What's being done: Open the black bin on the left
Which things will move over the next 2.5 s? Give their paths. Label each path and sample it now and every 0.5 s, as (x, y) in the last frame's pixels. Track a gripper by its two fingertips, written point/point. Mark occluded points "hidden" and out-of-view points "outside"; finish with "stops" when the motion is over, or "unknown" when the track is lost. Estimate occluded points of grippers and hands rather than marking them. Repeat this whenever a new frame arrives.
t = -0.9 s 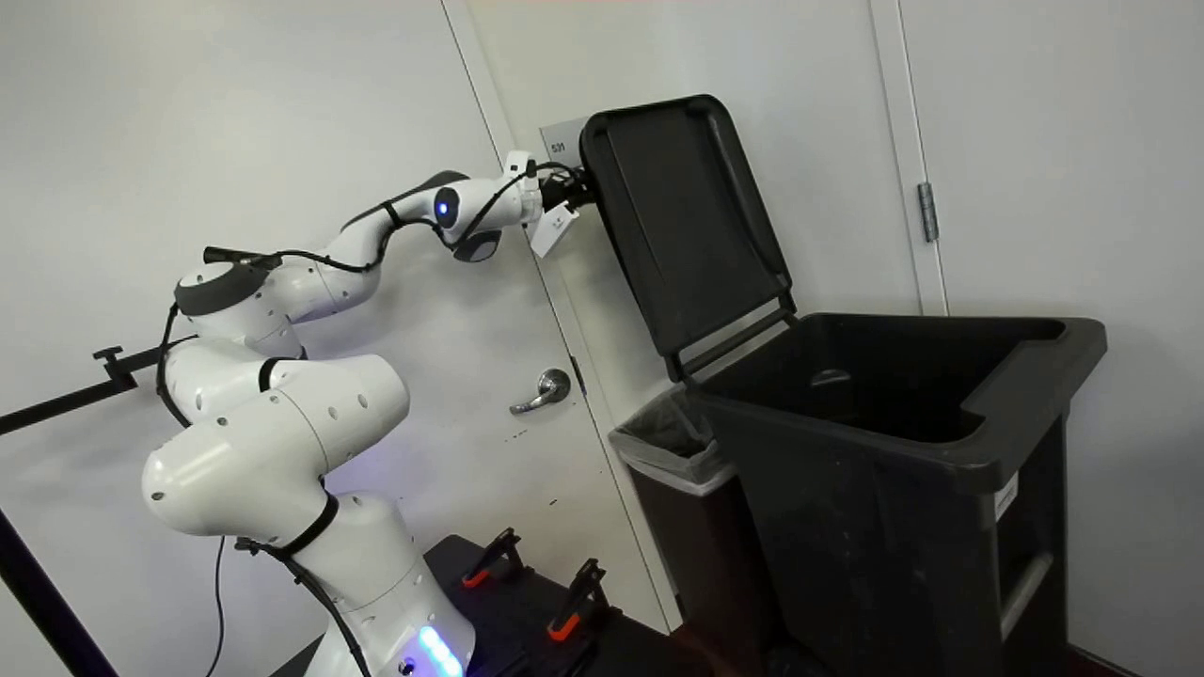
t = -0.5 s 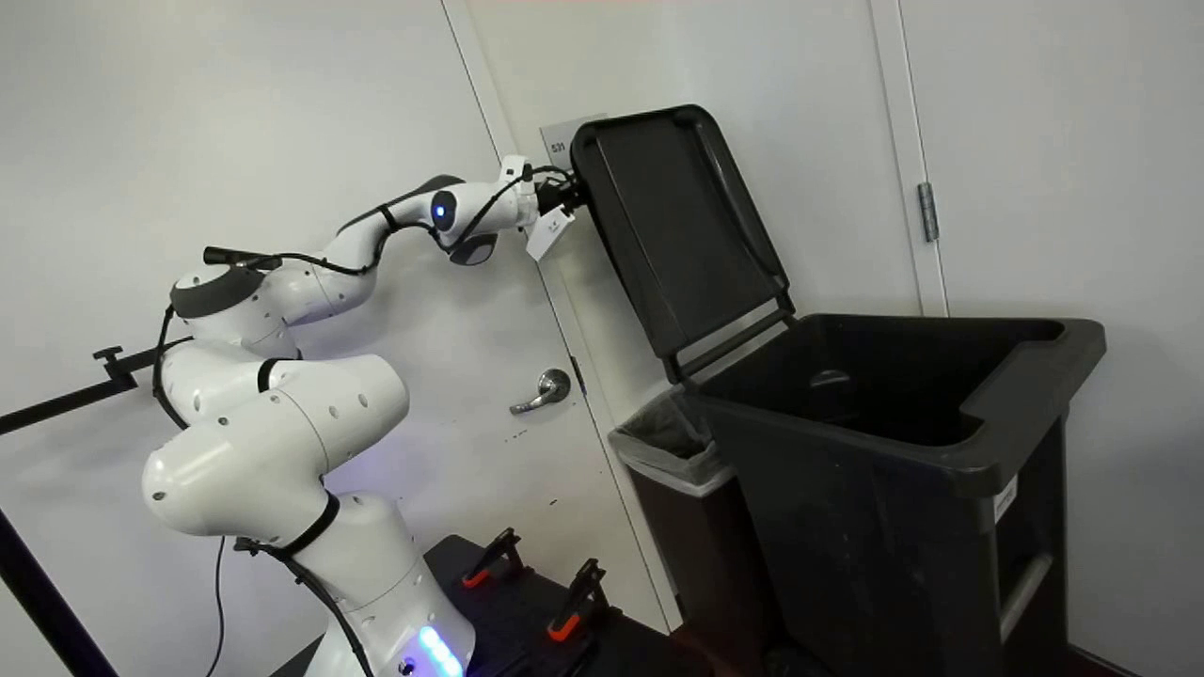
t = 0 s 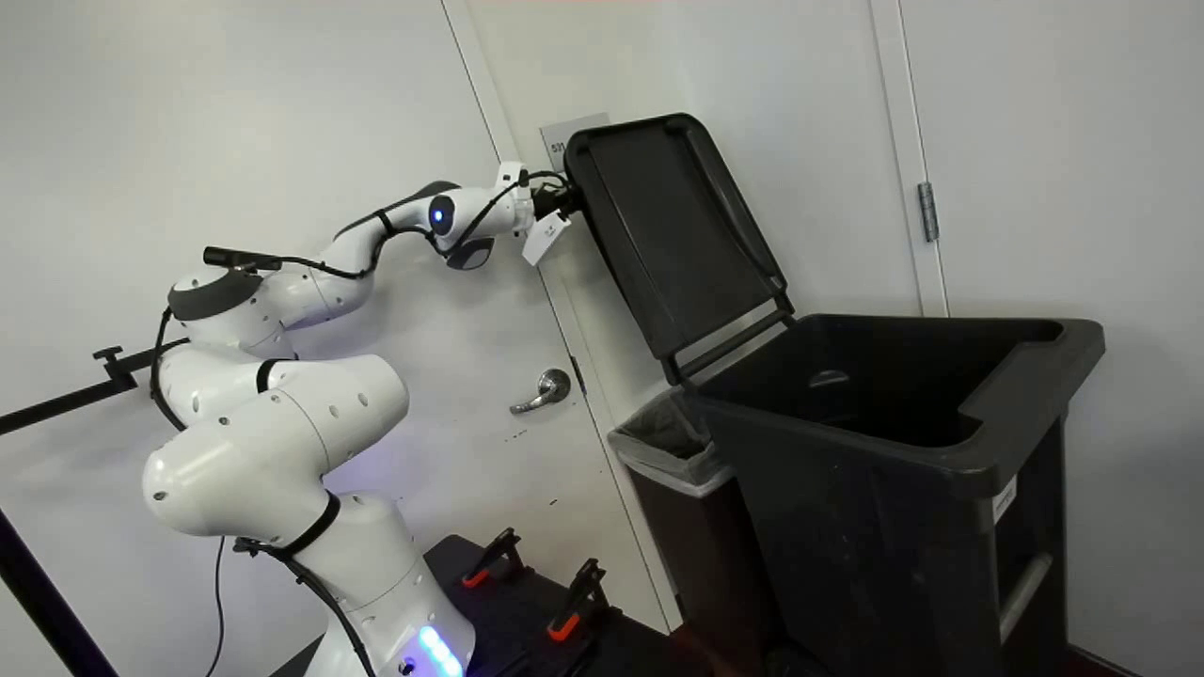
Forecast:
gripper: (589, 202)/(586, 205) (583, 210)/(580, 213) (577, 245)/(574, 249) (582, 263)/(579, 266) (570, 255)/(566, 258) (568, 245)/(563, 248)

